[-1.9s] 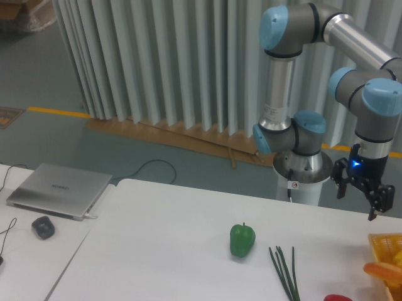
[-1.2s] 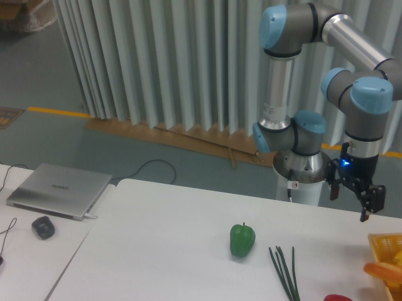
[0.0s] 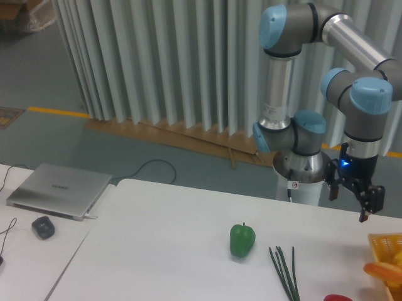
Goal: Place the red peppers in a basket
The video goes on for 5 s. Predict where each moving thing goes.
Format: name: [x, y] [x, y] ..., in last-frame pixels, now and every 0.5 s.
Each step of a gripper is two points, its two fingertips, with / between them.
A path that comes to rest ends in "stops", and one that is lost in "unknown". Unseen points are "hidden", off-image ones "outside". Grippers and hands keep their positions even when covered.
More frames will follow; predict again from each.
gripper: [332, 199]/[362, 221] [325, 201]/[354, 223] [319, 205]/[346, 228] [324, 209]/[349, 233] [329, 226]/[353, 252] [335, 245]/[361, 271] [346, 266]/[375, 293] [349, 280]/[377, 300] [340, 293]/[366, 300] [332, 299]/[357, 300] outside

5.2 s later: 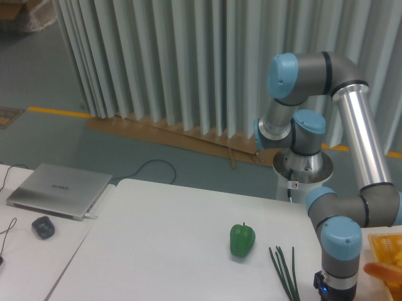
red pepper: hidden hidden hidden hidden hidden hidden [370, 299] [387, 296] [396, 297] hidden hidden
gripper: outside outside outside outside outside outside [364, 300]/[384, 300] [381, 295]/[397, 300] [391, 297]/[401, 300] outside outside

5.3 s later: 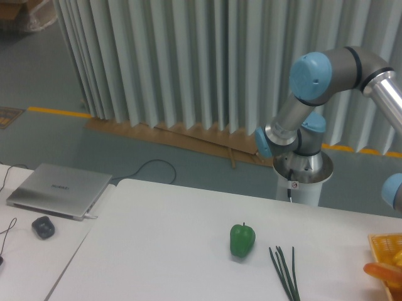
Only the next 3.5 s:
gripper: outside [384, 285]/[401, 300] [369, 280]/[394, 300] [347, 270]/[376, 294] [330, 261]/[358, 286] [324, 244]/[348, 269] [319, 226]/[339, 251] [314, 207]/[329, 232]

